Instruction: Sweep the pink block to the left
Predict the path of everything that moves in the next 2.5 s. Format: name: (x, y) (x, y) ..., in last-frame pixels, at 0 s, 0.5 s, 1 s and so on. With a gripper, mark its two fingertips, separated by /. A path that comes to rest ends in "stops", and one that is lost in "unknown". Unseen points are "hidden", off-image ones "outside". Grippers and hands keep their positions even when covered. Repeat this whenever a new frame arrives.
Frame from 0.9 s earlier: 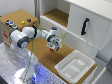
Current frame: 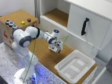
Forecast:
pink block: (51, 50) (50, 48) (48, 48) hidden hidden hidden
gripper: (57, 50)/(54, 49) (53, 48)/(53, 48) (50, 47)/(50, 47) (50, 47)/(50, 47) (49, 46)/(49, 46) (46, 44)/(46, 44)

